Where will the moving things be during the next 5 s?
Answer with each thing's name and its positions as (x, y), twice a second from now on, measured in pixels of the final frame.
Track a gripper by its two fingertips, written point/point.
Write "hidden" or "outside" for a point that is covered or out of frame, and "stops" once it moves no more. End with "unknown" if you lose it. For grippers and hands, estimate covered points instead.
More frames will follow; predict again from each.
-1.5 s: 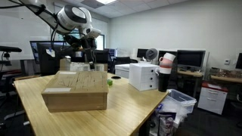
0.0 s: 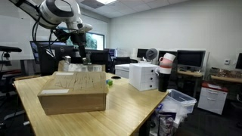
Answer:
brown cardboard box: (76, 90) (75, 90) (75, 90) (77, 89) (76, 89) (72, 88) (71, 84) (69, 81) (66, 80) (64, 80) (64, 79)
gripper: (86, 65)/(86, 65) (85, 65)/(84, 65) (85, 66)/(85, 66) (85, 67)/(85, 67) (85, 63)/(85, 63) (81, 58)/(82, 58) (77, 52)/(77, 52) (73, 47)/(73, 47) (69, 45)/(69, 45) (70, 44)/(69, 44) (70, 42)/(70, 42)

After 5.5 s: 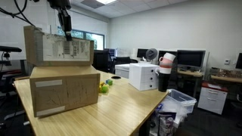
brown cardboard box: (64, 78) (61, 81) (61, 81) (61, 81) (61, 81) (61, 81) (61, 81) (61, 82) (62, 85) (63, 90) (63, 91)
gripper: (70, 41)/(69, 41) (71, 41)/(70, 41) (79, 38)/(80, 39) (78, 37)/(80, 38) (69, 35)/(71, 37) (57, 25)/(59, 30) (56, 16)/(56, 23) stops

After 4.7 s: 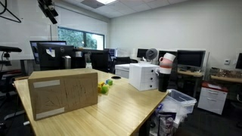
gripper: (56, 16)/(56, 23) (56, 16)/(56, 23) (56, 16)/(56, 23) (56, 16)/(56, 23) (55, 24)/(55, 30) (53, 40)/(53, 43) (51, 44)/(51, 46) (51, 44)/(51, 46) (50, 45)/(50, 46) (46, 53)/(45, 51) (46, 61)/(45, 59)

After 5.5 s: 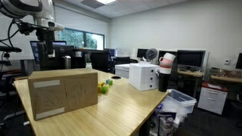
gripper: (50, 62)/(49, 62) (54, 61)/(52, 63) (52, 58)/(51, 63) (42, 65)/(42, 69) (43, 64)/(43, 68) (48, 60)/(49, 66) (70, 42)/(70, 50) (98, 27)/(91, 33) (105, 31)/(93, 35) (106, 40)/(94, 43) (103, 50)/(91, 52)

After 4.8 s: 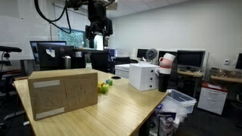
brown cardboard box: (63, 91) (63, 91) (63, 91) (63, 91) (63, 91) (63, 91) (64, 91) (67, 91) (70, 90) (75, 89) (82, 87)
gripper: (105, 47)/(92, 48) (100, 55)/(88, 56) (97, 63)/(86, 63) (93, 69)/(83, 68) (89, 74)/(79, 71) (91, 73)/(81, 71) (93, 73)/(83, 71) (96, 72)/(85, 70) (97, 72)/(86, 70) (101, 71)/(91, 69) (108, 68)/(97, 68)

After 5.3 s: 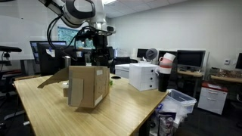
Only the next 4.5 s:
brown cardboard box: (85, 84) (87, 83) (87, 82) (85, 85) (83, 89) (83, 89) (83, 89) (85, 89) stops
gripper: (109, 68)/(99, 67) (109, 69)/(101, 69) (108, 70)/(103, 70) (105, 70)/(104, 70) (99, 69)/(103, 71) (98, 68)/(102, 70) (98, 68)/(102, 70) (99, 65)/(100, 66) (97, 61)/(94, 61) (95, 69)/(90, 67)

